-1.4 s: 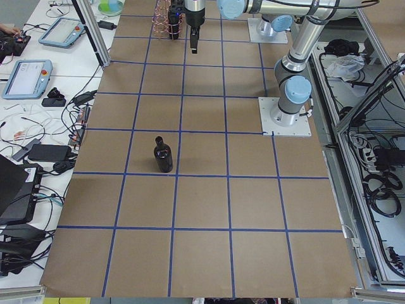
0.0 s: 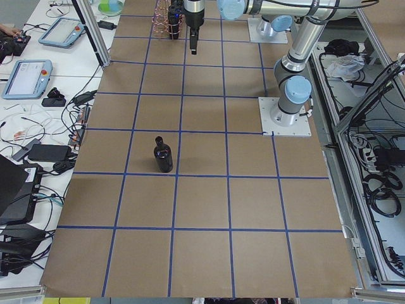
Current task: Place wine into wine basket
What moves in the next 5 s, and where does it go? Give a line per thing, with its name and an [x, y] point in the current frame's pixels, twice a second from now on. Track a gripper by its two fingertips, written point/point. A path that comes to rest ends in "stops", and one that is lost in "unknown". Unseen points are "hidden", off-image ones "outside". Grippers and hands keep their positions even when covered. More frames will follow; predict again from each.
robot's left gripper: [194, 54]/[196, 41] [194, 56]/[195, 43] [189, 66]/[190, 52] [183, 81]/[185, 66] [171, 101]/[172, 85] [158, 120]/[159, 103] [149, 128]/[151, 111] [151, 139]/[153, 120] [157, 147]/[158, 129] [159, 151]/[161, 132] [160, 151]/[162, 134]

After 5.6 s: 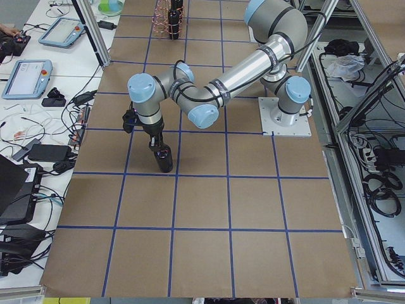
dark wine bottle: [163, 155] [163, 142] [163, 128] [165, 113] [176, 93] [186, 72] [196, 64] [204, 64] [207, 65] stops
robot's left gripper: [159, 151]/[161, 138] [159, 148]/[160, 141] [158, 135]/[159, 129] [162, 101]/[162, 95] [171, 72]/[171, 67] [184, 54]/[184, 50] [197, 50]/[197, 46] [204, 52]/[204, 48] [206, 54]/[206, 50] [207, 54]/[208, 49] [200, 46]/[201, 35]

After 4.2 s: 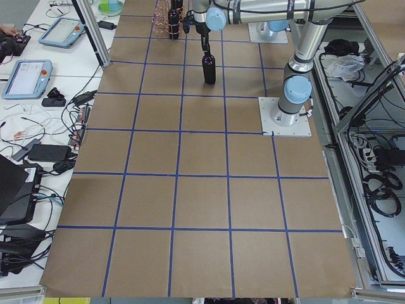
dark wine bottle: [209, 65] [210, 65] [210, 65] [211, 65] [211, 65] [211, 65] [211, 65] [211, 65] [207, 61] [200, 54] [192, 32]
robot's left gripper: [207, 54]/[207, 50] [206, 53]/[207, 44] [192, 41]/[192, 28] [180, 52]/[179, 39] [179, 65]/[179, 52] [180, 68]/[182, 55] [181, 69]/[182, 56] [181, 70]/[183, 56] [182, 70]/[183, 56] [184, 67]/[186, 53] [187, 53]/[188, 41]
robot's right gripper: outside outside outside outside [200, 15]/[202, 5] [208, 37]/[211, 27] [210, 51]/[212, 40] [210, 53]/[212, 44] [210, 51]/[210, 47] [200, 40]/[201, 37] [189, 11]/[190, 7]

